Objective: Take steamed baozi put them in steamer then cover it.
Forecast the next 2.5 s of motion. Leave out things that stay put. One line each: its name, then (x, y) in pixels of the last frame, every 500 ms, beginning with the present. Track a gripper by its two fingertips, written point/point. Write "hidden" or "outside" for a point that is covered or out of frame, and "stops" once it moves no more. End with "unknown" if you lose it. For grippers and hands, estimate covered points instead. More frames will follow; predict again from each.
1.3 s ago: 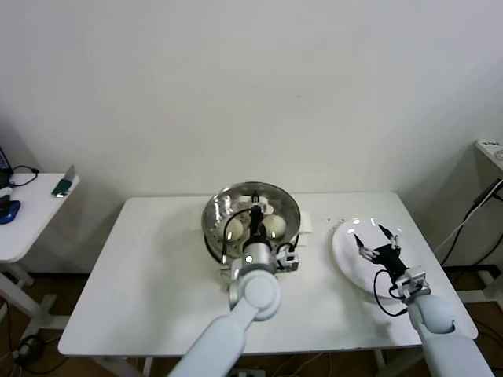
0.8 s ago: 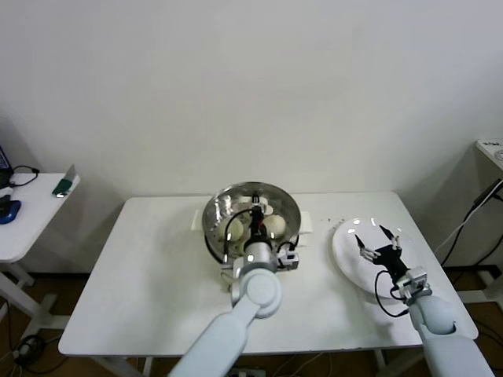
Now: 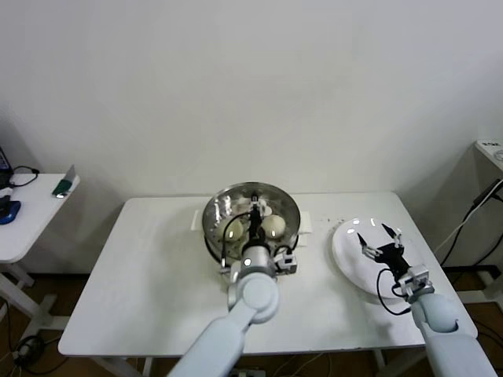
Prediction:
robot's left gripper: (254, 192)/(254, 201) (242, 188)/(246, 210) (217, 189)/(228, 211) (171, 204)/(198, 222) (137, 234)/(172, 241) (125, 255)/(160, 258)
robot's right gripper: (383, 226)/(358, 234) (385, 224)/(360, 232) (385, 224)/(359, 232) (385, 227)/(359, 234) (386, 232)/(358, 239) (385, 236)/(357, 243)

